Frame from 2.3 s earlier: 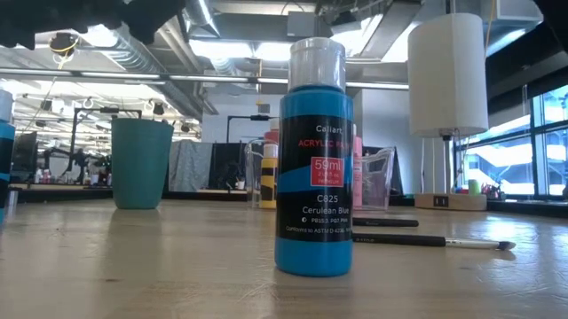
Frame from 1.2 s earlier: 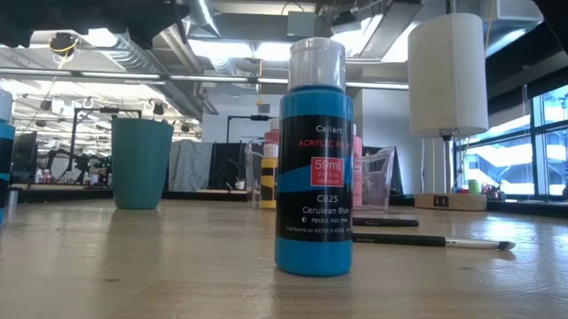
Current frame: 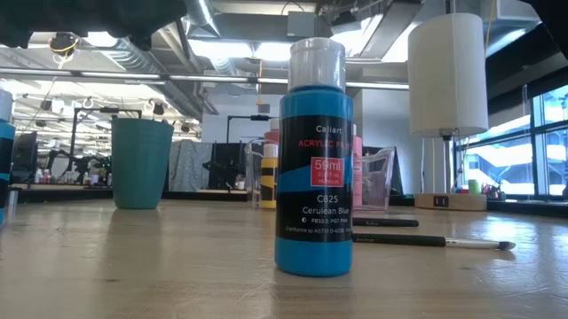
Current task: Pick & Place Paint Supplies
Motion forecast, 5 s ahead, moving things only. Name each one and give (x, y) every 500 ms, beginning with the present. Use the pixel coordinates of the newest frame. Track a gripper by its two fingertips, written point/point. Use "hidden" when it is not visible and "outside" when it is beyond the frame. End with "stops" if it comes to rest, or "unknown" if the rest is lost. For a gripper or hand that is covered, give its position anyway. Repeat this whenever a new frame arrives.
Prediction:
black-handled paintbrush: (179, 12) (181, 27) (184, 39) (187, 47) (189, 40) (186, 32) (184, 38) (185, 37) (178, 45) (161, 67) (143, 90)
robot's left gripper: (186, 7)/(185, 6) (190, 26)/(190, 26) (190, 39)/(190, 38) (194, 53)/(194, 52) (196, 41)/(196, 39) (192, 35)/(192, 34) (191, 36)/(191, 36) (191, 38)/(191, 37) (191, 40)/(191, 39) (160, 67)/(160, 66) (153, 87)/(153, 86)

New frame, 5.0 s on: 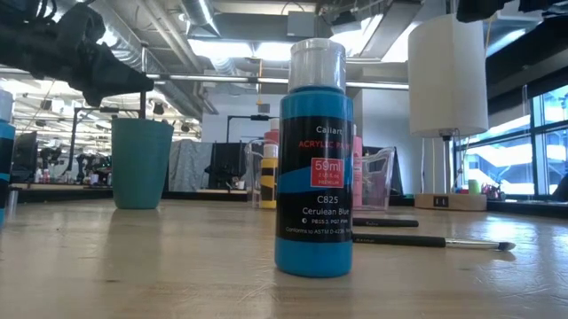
black-handled paintbrush: (143, 90) (140, 98) (138, 107) hidden hidden hidden hidden hidden hidden hidden hidden
robot's left gripper: (153, 87)/(153, 86) (151, 96)/(151, 95) (147, 107)/(148, 105) (147, 107)/(147, 104) (154, 79)/(154, 71) (160, 41)/(157, 29) (162, 37)/(155, 25) (160, 36)/(142, 7) (163, 30)/outside (139, 44)/(102, 9) (54, 28)/outside

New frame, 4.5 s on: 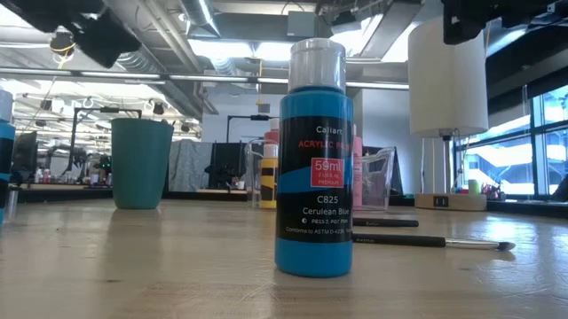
blue paint bottle with black stripes: (0, 160) (0, 160) (0, 160) (0, 160) (0, 160) (0, 160) (1, 160) (4, 160) (6, 156) (16, 133) (77, 94)
robot's left gripper: (139, 44)/(102, 9) (54, 28)/outside (39, 71)/outside (22, 81)/outside (16, 98)/outside (32, 120)/outside (32, 126)/outside (12, 121)/outside (29, 126)/outside (34, 104)/outside (118, 62)/(103, 50)
robot's right gripper: outside outside outside outside outside outside outside outside outside outside outside/(391, 22)

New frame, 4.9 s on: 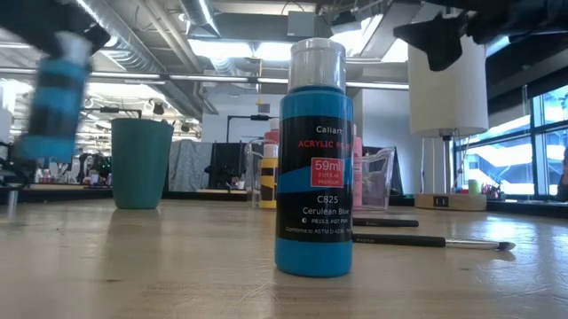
blue paint bottle with black stripes: (58, 99) (154, 72) (234, 49) (249, 47) (269, 51) (281, 52) (289, 41) (292, 36) stops
robot's left gripper: (85, 74)/(62, 61) (216, 26)/(210, 18) (236, 28)/(230, 20) (245, 24)/(239, 15) (275, 35)/(271, 29) (283, 26)/(280, 20) (289, 15)/(287, 8) (293, 7)/outside (293, 7)/outside (293, 7)/(291, 0) (284, 3)/outside
robot's right gripper: outside/(394, 23) outside/(380, 26) (388, 0)/(376, 32) (345, 22)/(344, 45) (305, 7)/(305, 31) (294, 21)/(294, 46) (289, 24)/(289, 49) (286, 38)/(286, 60) (288, 48)/(288, 63) stops

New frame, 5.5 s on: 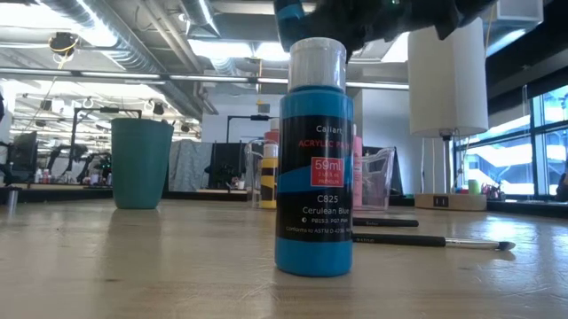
blue paint bottle with black stripes: (291, 19) (291, 5) (291, 4) (291, 4) (290, 4) (288, 4) (264, 19) (253, 49) (258, 62) (263, 62) (267, 62)
robot's left gripper: outside outside outside outside outside outside (264, 12)/(264, 8) (254, 44)/(254, 42) (266, 59)/(267, 58) (269, 54)/(269, 52) (273, 50)/(273, 47)
robot's right gripper: (280, 29)/(281, 38) (276, 4)/(276, 14) (276, 3)/(275, 12) (276, 4)/(276, 13) (276, 3)/(276, 13) (276, 2)/(276, 17) (289, 6)/(288, 32) (285, 1)/(289, 19) (274, 7)/(279, 25) (273, 2)/(279, 21) (267, 11)/(274, 28)

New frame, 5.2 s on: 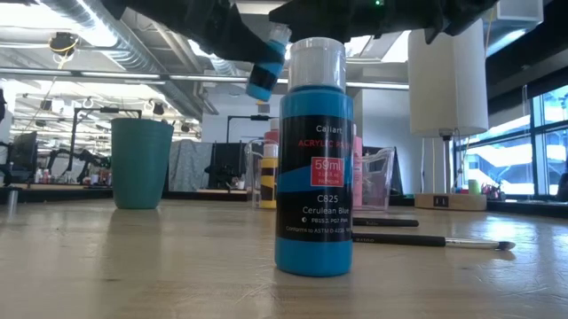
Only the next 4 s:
blue paint bottle with black stripes: (269, 63) (271, 57) (272, 54) (273, 53) (274, 49) (274, 46) (275, 46) (275, 46) (282, 58)
robot's left gripper: (276, 58)/(276, 56) (278, 51)/(279, 49) (279, 50)/(280, 48) (279, 48)/(280, 46) (281, 45)/(282, 43) (281, 43)/(282, 41) (282, 41)/(282, 39) (282, 40)/(283, 38) (283, 35)/(284, 31)
robot's right gripper: (267, 11)/(274, 28) (267, 16)/(275, 33) (268, 17)/(274, 33) (268, 19)/(274, 33) (268, 13)/(271, 26) (268, 7)/(269, 15) (269, 14)/(270, 20) (269, 15)/(270, 21) (269, 19)/(271, 25)

